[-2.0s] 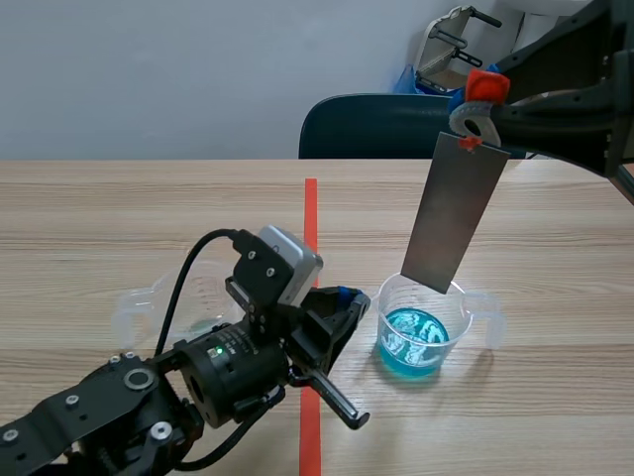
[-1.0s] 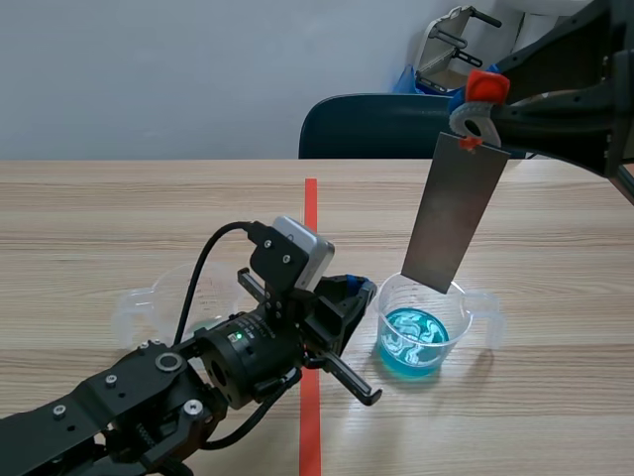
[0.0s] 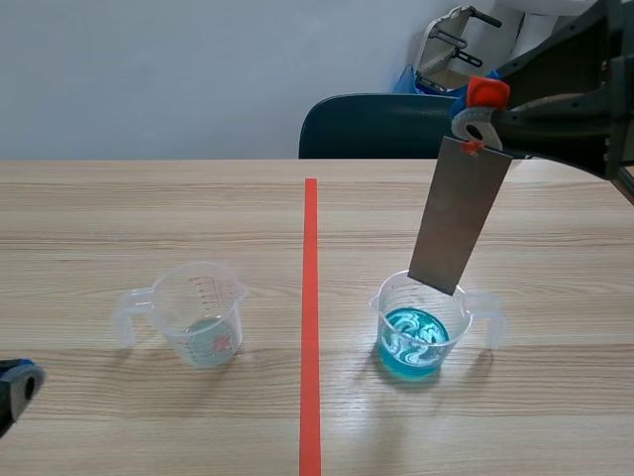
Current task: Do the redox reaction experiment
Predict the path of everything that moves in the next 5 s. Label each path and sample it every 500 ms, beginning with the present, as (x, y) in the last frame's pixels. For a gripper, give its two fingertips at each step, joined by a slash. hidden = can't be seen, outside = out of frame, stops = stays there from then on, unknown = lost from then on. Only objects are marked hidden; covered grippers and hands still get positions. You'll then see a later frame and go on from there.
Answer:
robot's left gripper: (21, 367)/(21, 367) outside outside outside/(8, 349) stops

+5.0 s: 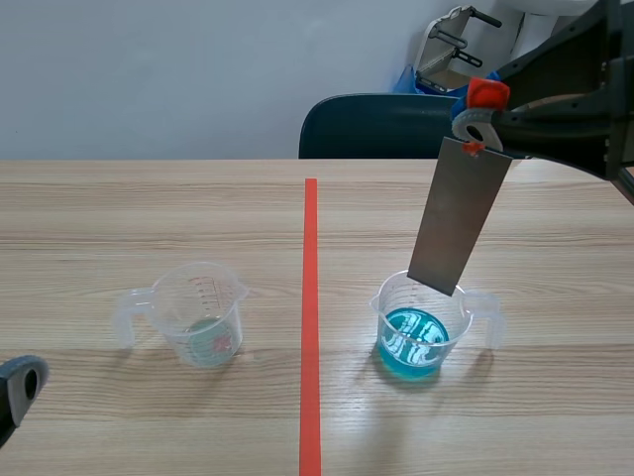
metal strip with red tape tab: (460, 206) (454, 207) (382, 173) (257, 182) (171, 197) (152, 209) stops
robot's right gripper: (466, 114)/(466, 112) (458, 117)/(459, 114) (384, 78)/(384, 76) (216, 79)/(216, 77) (111, 99)/(112, 97) (102, 108)/(102, 106) stops

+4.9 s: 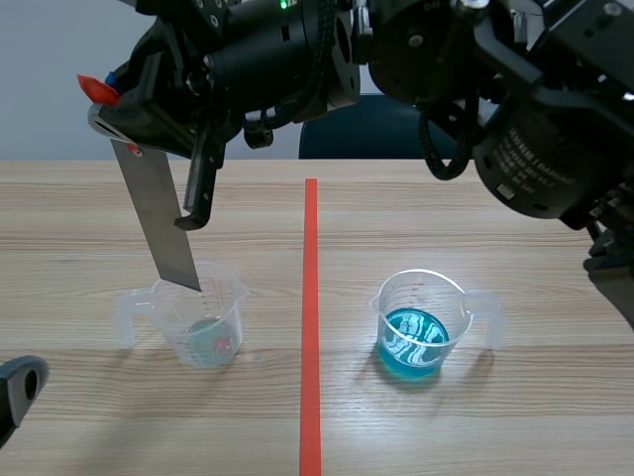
metal strip with red tape tab: (156, 206) (156, 206) (156, 206) (156, 206) (182, 241) (194, 270) (193, 273) (190, 287) (179, 309) (174, 318) (172, 321)
robot's right gripper: (103, 109)/(104, 107) (103, 109)/(104, 107) (103, 109)/(104, 107) (103, 109)/(104, 107) (141, 163)/(141, 161) (159, 211)/(160, 209) (155, 216)/(155, 214) (154, 247)/(162, 188) (129, 304)/(135, 200) stops

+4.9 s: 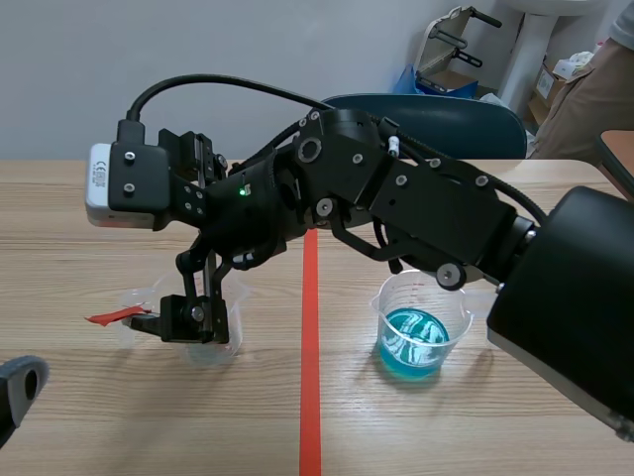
metal strip with red tape tab: (172, 321) (172, 321) (172, 321) (172, 321) (172, 321) (173, 323) (177, 329) (179, 333) stops
robot's left gripper: outside/(9, 351) outside/(9, 351) outside/(9, 351) outside/(9, 351) outside/(9, 351) outside/(9, 351) outside/(9, 352) outside/(14, 315) outside/(55, 255) outside/(76, 195) outside/(79, 198)
robot's right gripper: (128, 307)/(133, 203) (128, 307)/(133, 203) (128, 307)/(133, 203) (128, 307)/(133, 203) (128, 307)/(133, 203) (128, 307)/(133, 202) (117, 306)/(133, 202) (197, 344)/(213, 244) (300, 271)/(334, 180) (424, 214)/(479, 137) (512, 227)/(577, 149)

